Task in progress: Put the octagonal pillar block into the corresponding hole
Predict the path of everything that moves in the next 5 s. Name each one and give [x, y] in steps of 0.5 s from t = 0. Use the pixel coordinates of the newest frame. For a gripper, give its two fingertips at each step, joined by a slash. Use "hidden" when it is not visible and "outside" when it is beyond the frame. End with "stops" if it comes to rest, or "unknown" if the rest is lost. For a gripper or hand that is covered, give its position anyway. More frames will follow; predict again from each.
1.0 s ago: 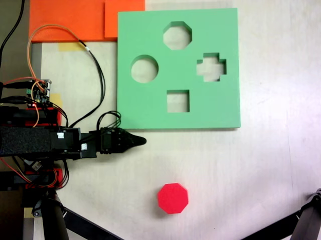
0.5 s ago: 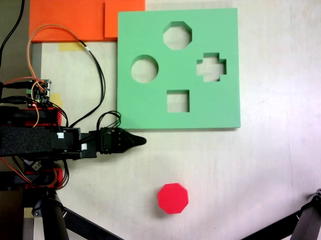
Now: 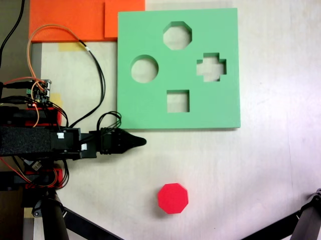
red octagonal block: [173, 198] [173, 198] [173, 198] [173, 198] [173, 198] [174, 197] [172, 199] [163, 166] [159, 92] [173, 46] [175, 36]
gripper: [149, 138]/[135, 139] [142, 180]/[137, 164] [142, 194]/[135, 170] [168, 229]/[155, 181] [183, 232]/[171, 186] [180, 220]/[172, 189] [175, 220]/[168, 190] [168, 195]/[160, 164] [153, 104]/[142, 77] [183, 61]/[170, 35] [184, 48]/[171, 23]

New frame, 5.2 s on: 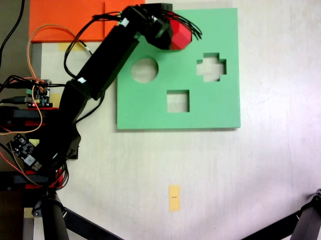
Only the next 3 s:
gripper: [185, 45]/[171, 20] [186, 43]/[173, 19] [195, 41]/[177, 19] [201, 49]/[174, 14] [160, 62]/[144, 54] [182, 167]/[172, 155] [149, 147]/[136, 144]

